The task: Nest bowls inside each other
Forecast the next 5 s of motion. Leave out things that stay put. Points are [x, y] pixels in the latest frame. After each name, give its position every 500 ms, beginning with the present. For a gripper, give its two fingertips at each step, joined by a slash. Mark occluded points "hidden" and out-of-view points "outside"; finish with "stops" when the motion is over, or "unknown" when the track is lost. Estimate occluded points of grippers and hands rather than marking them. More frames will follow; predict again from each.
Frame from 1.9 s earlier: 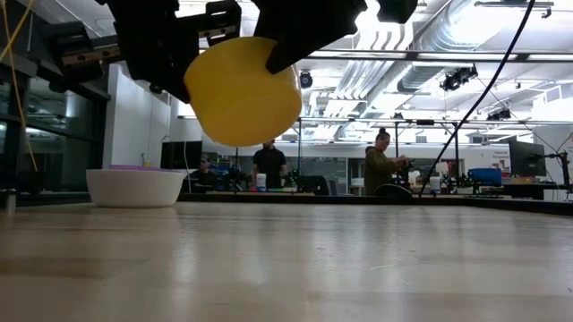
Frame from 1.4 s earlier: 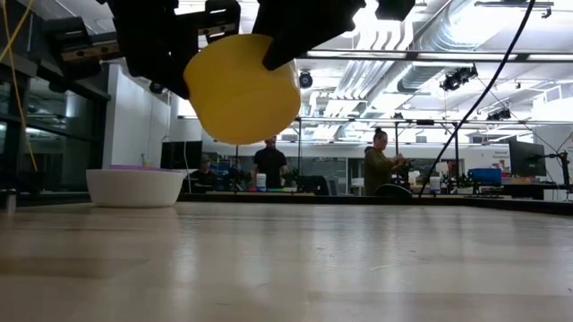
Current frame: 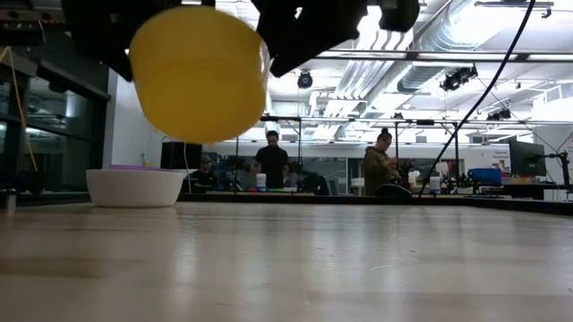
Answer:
yellow bowl: [199, 74] [195, 68] [198, 115] [177, 123] [160, 135] [154, 144] [144, 162] [143, 172] stops
robot's left gripper: [134, 79]/[134, 79] [128, 68]/[128, 68] [155, 115]/[155, 115] [152, 114]/[152, 114] [147, 129]/[147, 129] [147, 134]/[147, 134] [132, 154]/[132, 154] [144, 159]/[141, 160] [150, 150]/[147, 151] [192, 101]/[191, 99] [200, 91]/[199, 89]
robot's right gripper: [266, 71]/[248, 65] [277, 86]/[261, 74] [289, 80]/[282, 67] [326, 104]/[324, 97] [341, 110]/[337, 106] [344, 108]/[340, 105] [344, 108]/[340, 105] [346, 109]/[342, 106] [335, 106]/[331, 103] [305, 100]/[305, 98] [273, 16]/[276, 23]

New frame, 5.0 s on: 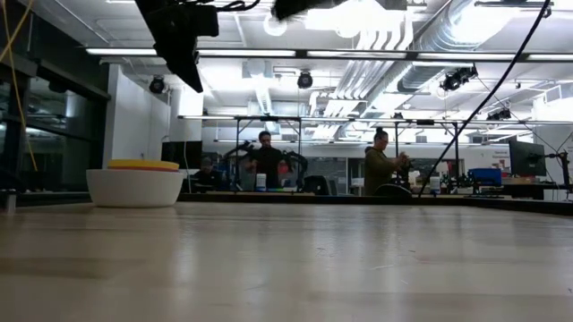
robot's right gripper: [273, 16]/[276, 23] outside outside outside/[371, 1] [470, 40]/[449, 52] [512, 56]/[486, 67] [554, 50]/[521, 60] [566, 46]/[532, 57] outside/[547, 41] stops

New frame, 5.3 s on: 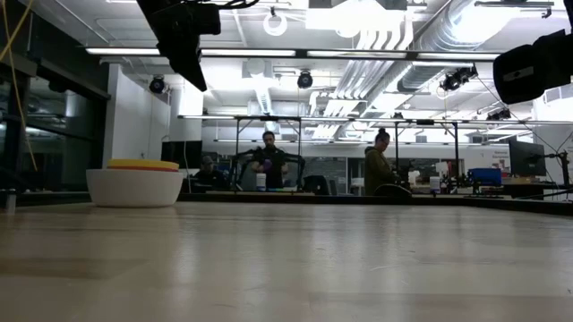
robot's left gripper: [204, 89]/[203, 87] [204, 89]/[203, 87] [204, 89]/[203, 87] [206, 91]/[205, 88] [179, 104]/[178, 100] [159, 94]/[156, 91] [156, 106]/[153, 103] [160, 112]/[158, 109] [157, 123]/[154, 120] [153, 127]/[150, 124] [153, 108]/[150, 104]

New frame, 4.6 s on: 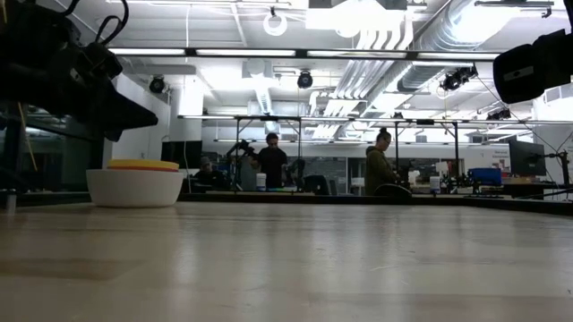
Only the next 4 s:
robot's left gripper: [153, 126]/[150, 123] [152, 102]/[149, 98] stops

